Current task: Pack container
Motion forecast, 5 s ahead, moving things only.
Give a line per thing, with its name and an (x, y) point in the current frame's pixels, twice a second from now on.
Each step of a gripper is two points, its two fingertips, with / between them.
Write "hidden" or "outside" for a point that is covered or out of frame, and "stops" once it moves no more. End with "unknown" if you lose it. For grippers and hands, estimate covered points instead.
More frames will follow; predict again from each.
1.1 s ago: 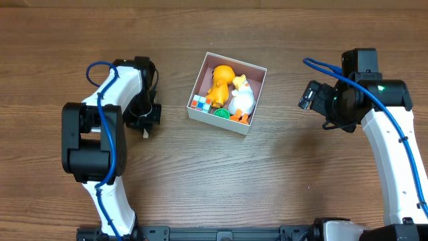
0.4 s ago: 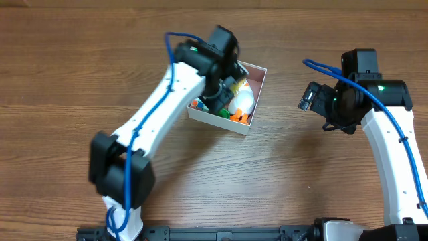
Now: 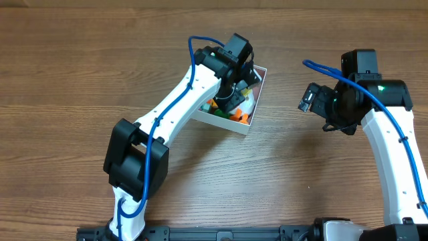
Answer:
robot's left gripper: (227, 100)/(230, 105) (204, 83)/(234, 99) (106, 76)/(161, 92) (100, 77)/(156, 91) (100, 77)/(156, 91) (100, 77)/(156, 91) (100, 77)/(156, 91) (100, 77)/(156, 91) (86, 51)/(145, 58) (93, 87)/(139, 87) (101, 133)/(139, 130)
robot's right gripper: (301, 105)/(332, 121) (298, 104)/(329, 119) (301, 96)/(335, 93) (308, 114)/(344, 109) (329, 108)/(371, 107) (311, 146)/(346, 150) (304, 146)/(336, 149) stops

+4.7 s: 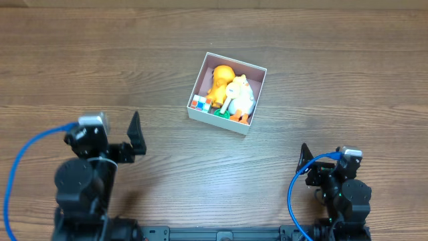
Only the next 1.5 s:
robot's left gripper: (94, 110)/(136, 109) (108, 140)/(144, 137) stops

